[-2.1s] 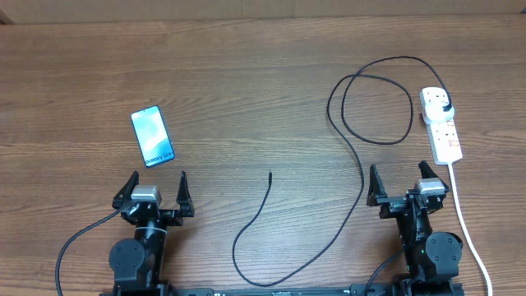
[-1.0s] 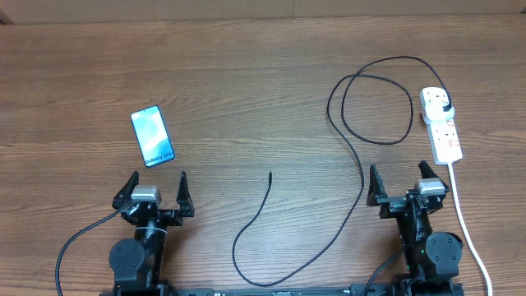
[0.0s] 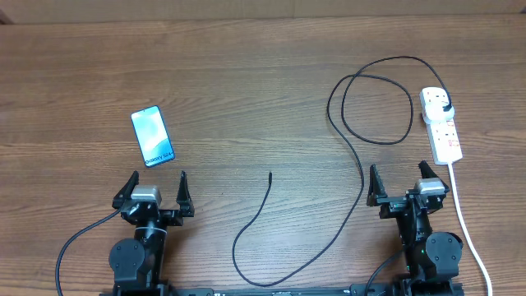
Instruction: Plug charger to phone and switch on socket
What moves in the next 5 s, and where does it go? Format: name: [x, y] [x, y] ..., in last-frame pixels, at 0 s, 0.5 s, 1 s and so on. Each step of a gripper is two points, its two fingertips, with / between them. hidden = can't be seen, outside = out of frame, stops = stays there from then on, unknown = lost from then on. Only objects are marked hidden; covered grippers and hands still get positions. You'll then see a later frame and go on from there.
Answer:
robot's left gripper: [139, 173]/[183, 173] [139, 173]/[183, 173] [140, 178]/[183, 178] [137, 180]/[182, 179] [132, 162]/[177, 160] [134, 154]/[178, 151] [134, 144]/[178, 142] [141, 143]/[184, 141] [140, 142]/[182, 134] [146, 148]/[187, 139] [147, 148]/[187, 139]

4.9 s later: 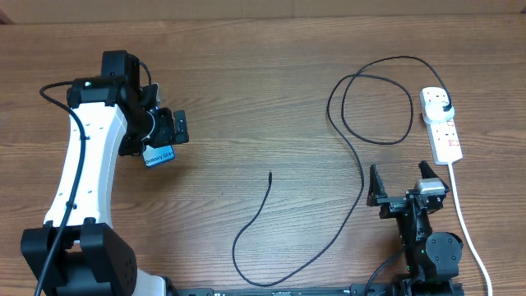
robot's left gripper: [147, 148]/[187, 139] [146, 151]/[186, 138] [134, 147]/[176, 131] [131, 149]/[170, 131] [134, 146]/[172, 129] [133, 146]/[171, 128] [136, 147]/[173, 130] [136, 145]/[173, 129] stops

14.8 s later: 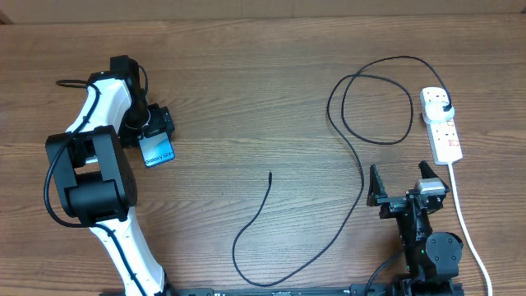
blue-screen smartphone: [153, 136] [152, 136] [152, 136] [152, 136] [152, 136] [152, 136] [152, 136] [152, 136] [154, 141] [151, 123] [178, 104]
robot's left gripper: [139, 145]/[170, 134] [139, 145]/[169, 134] [140, 145]/[169, 134] [140, 145]/[169, 135] [141, 145]/[168, 135] [141, 145]/[167, 135] [141, 145]/[167, 135] [142, 145]/[167, 135] [143, 149]/[168, 139] [140, 130]/[165, 119] [168, 111]/[191, 98]

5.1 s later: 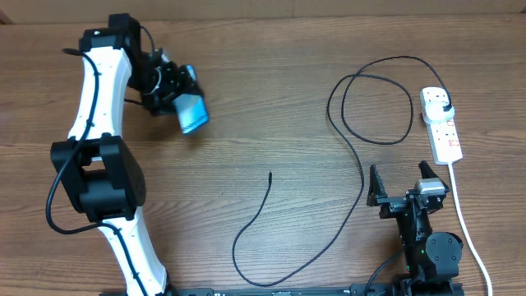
blue-screen smartphone: [187, 100] [228, 98] [238, 86] [240, 83] [240, 82] [240, 82] [240, 82] [240, 83] [239, 84] [239, 85] [238, 90]
robot's left gripper: [181, 109]/[202, 94] [222, 110]/[236, 85] [237, 97]/[241, 66] [239, 95]/[241, 61] [239, 95]/[241, 61] [239, 95]/[241, 61] [239, 95]/[241, 62] [239, 96]/[241, 62] [238, 97]/[241, 63] [237, 98]/[241, 65] [235, 102]/[241, 71]

